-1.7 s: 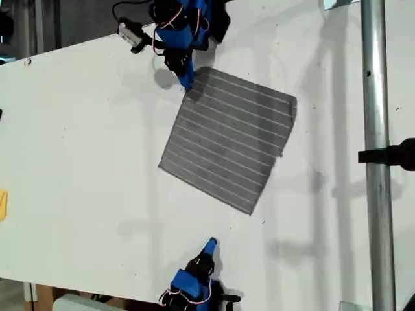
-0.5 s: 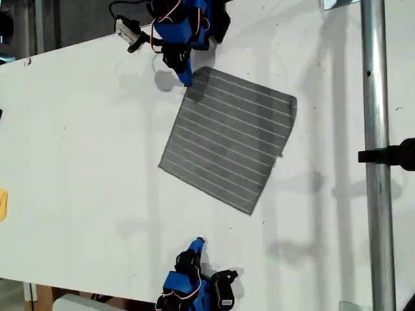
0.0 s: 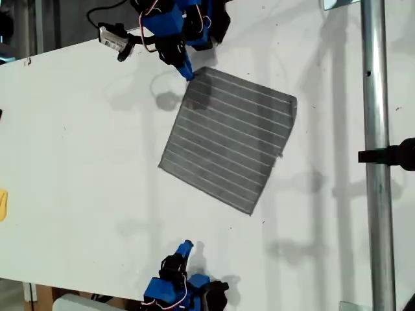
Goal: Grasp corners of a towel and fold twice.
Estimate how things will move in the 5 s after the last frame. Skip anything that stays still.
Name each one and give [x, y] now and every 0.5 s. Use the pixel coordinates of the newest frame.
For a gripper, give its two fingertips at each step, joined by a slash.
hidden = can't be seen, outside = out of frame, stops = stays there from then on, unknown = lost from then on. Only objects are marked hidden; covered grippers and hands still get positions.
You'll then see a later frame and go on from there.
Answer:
gray striped towel: [228, 138] [228, 138] [228, 138] [228, 138] [228, 138] [229, 137] [231, 137] [231, 137] [231, 137] [235, 144] [240, 152]
robot's left gripper: [190, 241]/[190, 241] [182, 238]/[182, 238] [185, 237]/[185, 237] [186, 237]/[186, 237] [188, 237]/[188, 237] [190, 238]/[190, 238] [202, 227]/[208, 220] [235, 215]/[247, 208] [242, 206]/[255, 198] [242, 196]/[243, 195] [242, 208]/[243, 208]
robot's right gripper: [189, 80]/[189, 80] [211, 93]/[210, 93] [238, 88]/[227, 71] [260, 87]/[251, 66] [273, 97]/[267, 78] [282, 109]/[282, 109] [282, 110]/[282, 110] [282, 110]/[281, 110] [282, 110]/[282, 110] [282, 110]/[282, 110] [289, 117]/[289, 116]

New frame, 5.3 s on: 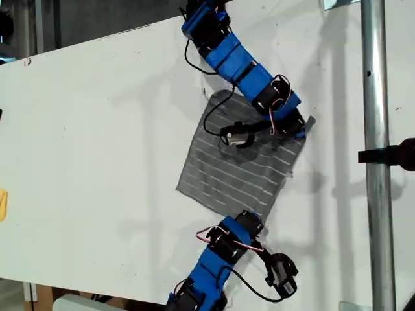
gray striped towel: [243, 157] [234, 155] [225, 154] [220, 153] [215, 153] [212, 152] stops
robot's left gripper: [252, 223]/[253, 223] [253, 224]/[253, 224] [213, 207]/[214, 206] [185, 200]/[185, 199] [181, 197]/[181, 197] [193, 201]/[193, 200] [202, 202]/[202, 202] [205, 209]/[213, 197] [201, 234]/[203, 230] [210, 243]/[210, 243] [212, 242]/[212, 242]
robot's right gripper: [301, 127]/[301, 126] [289, 116]/[289, 115] [243, 95]/[242, 95] [204, 82]/[204, 82] [198, 78]/[198, 77] [220, 94]/[220, 93] [228, 102]/[228, 102] [228, 91]/[228, 81] [236, 59]/[237, 45] [237, 48]/[236, 27] [229, 78]/[231, 54]

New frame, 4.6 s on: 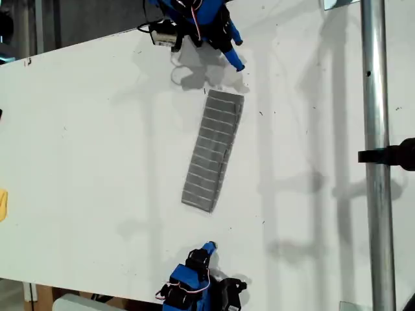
gray striped towel: [213, 150] [212, 151] [211, 152] [209, 152] [206, 150] [204, 148] [204, 153] [206, 164] [210, 178] stops
robot's right gripper: [236, 50]/[235, 29] [229, 79]/[231, 55] [232, 100]/[237, 78] [222, 106]/[225, 93] [204, 98]/[204, 97] [205, 105]/[205, 104] [191, 118]/[191, 118] [201, 161]/[201, 160] [189, 192]/[189, 189] [197, 146]/[197, 146] [210, 101]/[210, 101]

